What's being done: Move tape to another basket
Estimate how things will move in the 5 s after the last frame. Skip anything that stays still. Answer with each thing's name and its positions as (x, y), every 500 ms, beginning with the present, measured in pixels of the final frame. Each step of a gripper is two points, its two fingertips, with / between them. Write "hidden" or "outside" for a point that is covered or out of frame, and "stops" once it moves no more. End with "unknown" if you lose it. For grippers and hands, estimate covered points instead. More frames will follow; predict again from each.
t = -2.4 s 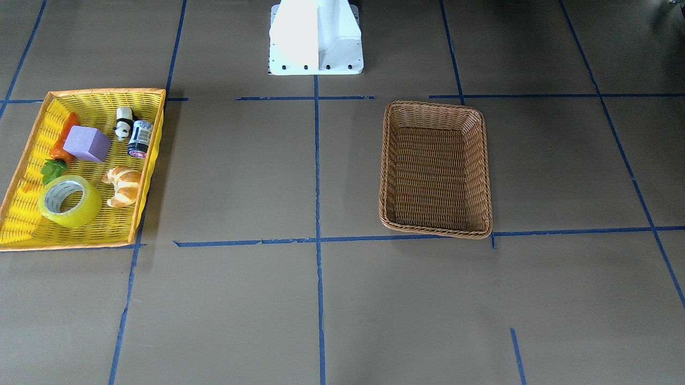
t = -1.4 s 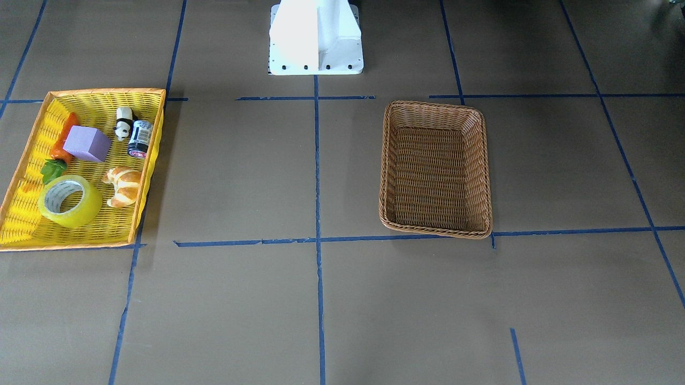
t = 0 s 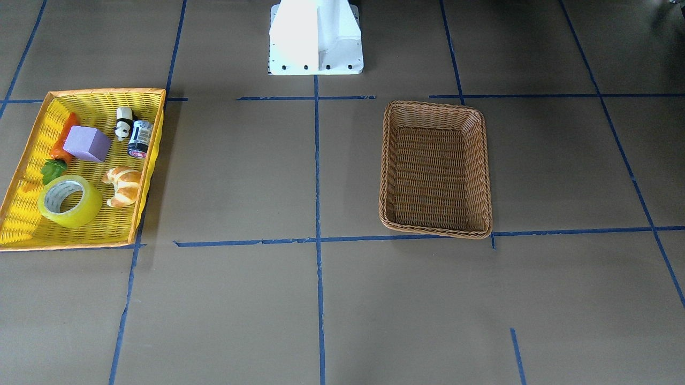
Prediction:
yellow tape roll: (71, 201) (71, 201) (71, 201) (71, 201) (71, 201) (71, 200) (72, 195) (73, 191) (70, 181) (109, 173) (157, 162)
robot's left gripper: outside outside outside outside outside outside outside outside outside outside outside/(660, 145)
robot's right gripper: outside outside (37, 186)/outside (55, 195)/(13, 203) (66, 194)/(25, 202) (70, 195)/(29, 203) (67, 199)/(43, 204) (57, 196)/(49, 198) (50, 184)/(42, 186) (94, 182)/(87, 184) (151, 166)/(146, 168)

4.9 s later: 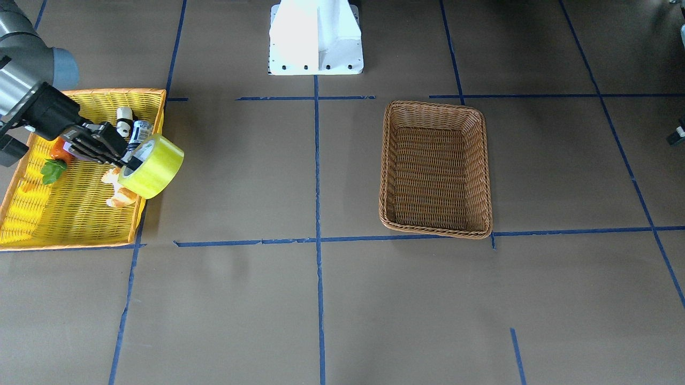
yellow tape roll: (151, 166) (201, 133) (251, 100) (285, 71) (301, 47) (317, 22) (324, 11) (328, 7) (332, 6) stops
robot's left gripper: outside/(670, 142) (620, 153)/(596, 149) (559, 143)/(542, 135) (504, 120)/(495, 110) (440, 75)/(442, 61) (384, 25)/(396, 9) (365, 15)/(377, 2) (353, 11)/outside (345, 5)/outside outside outside
robot's right gripper: (141, 168)/(136, 170) (205, 146)/(203, 148) (247, 110)/(244, 113) (284, 74)/(281, 78) (299, 43)/(297, 48) (309, 26)/(307, 32) (314, 16)/(312, 21) (323, 7)/(321, 12) stops

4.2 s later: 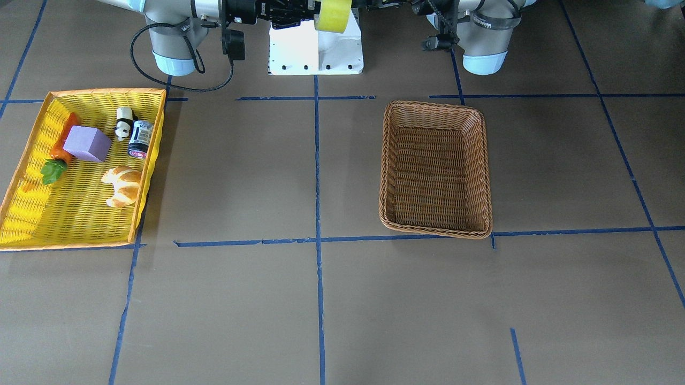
yellow tape roll: (334, 5) (334, 5) (335, 5) (336, 4) (339, 4) (346, 9) (363, 31) (380, 53) (397, 82) (413, 109) (427, 131)
robot's left gripper: (343, 2)/outside outside (335, 1)/outside outside outside outside outside (367, 41)/(368, 38) (381, 84)/(378, 82) (400, 117)/(394, 116) (410, 140)/(403, 140)
robot's right gripper: (325, 9)/(323, 14) (326, 9)/(324, 14) (326, 9)/(324, 14) (326, 8)/(325, 13) (327, 5)/(324, 15) outside/(317, 20) outside/(314, 24) (295, 40)/(286, 66) (244, 117)/(219, 138) (173, 180)/(132, 196) (125, 193)/(76, 207)

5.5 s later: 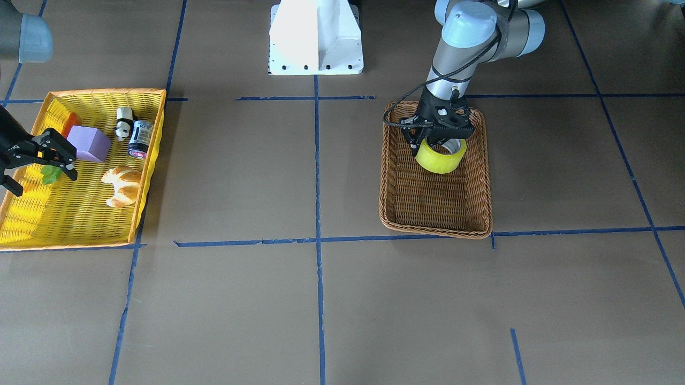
yellow tape roll: (441, 153) (441, 161) (440, 170) stops
robot's left gripper: (422, 155)/(414, 154) (431, 165)/(419, 164) (450, 160)/(413, 158) (502, 145)/(459, 143) (595, 137)/(551, 131) (682, 139)/(643, 131) outside/(679, 134) outside outside stops
robot's right gripper: (74, 177)/(25, 192) (59, 172)/(10, 186) (44, 171)/outside outside outside outside outside outside outside stops

